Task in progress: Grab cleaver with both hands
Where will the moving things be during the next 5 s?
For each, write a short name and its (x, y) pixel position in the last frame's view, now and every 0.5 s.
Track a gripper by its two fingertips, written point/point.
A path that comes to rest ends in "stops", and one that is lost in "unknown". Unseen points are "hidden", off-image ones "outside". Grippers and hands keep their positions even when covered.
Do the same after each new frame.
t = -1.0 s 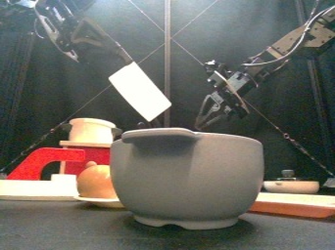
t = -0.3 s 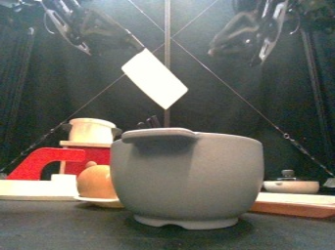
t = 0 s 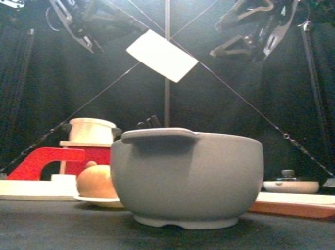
cleaver with white blade and black handle: (157, 52) (164, 44) (170, 42) (175, 42) (180, 43) (174, 56) (172, 63) (173, 62) (175, 59) (177, 58) (179, 59)
left gripper: (136, 22)/(133, 27) (139, 22)/(137, 27) (142, 22)/(141, 28) (145, 23)/(143, 29) (147, 25)/(146, 31) (141, 35)/(140, 40) (142, 41)/(140, 46) (143, 41)/(141, 46) (144, 40)/(143, 44) (145, 40)/(144, 45) (147, 43)/(146, 48)
right gripper: (216, 28)/(211, 53) (206, 32)/(203, 59) (203, 38)/(203, 61) (205, 43)/(208, 59) (206, 48)/(214, 57) (216, 28)/(224, 61) (224, 27)/(237, 58) (222, 33)/(231, 64) (217, 40)/(219, 72) (214, 47)/(214, 73) (211, 55)/(213, 70)

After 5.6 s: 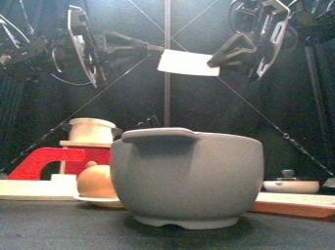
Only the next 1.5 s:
cleaver with white blade and black handle: (182, 61) (188, 72) (188, 79) (187, 86)
left gripper: (149, 45)/(148, 51) (146, 58)/(145, 63) (146, 64)/(145, 69) (144, 69)/(143, 75)
right gripper: (208, 64)/(212, 65) (216, 74)/(220, 75) (217, 81)/(221, 82) (217, 90)/(221, 90)

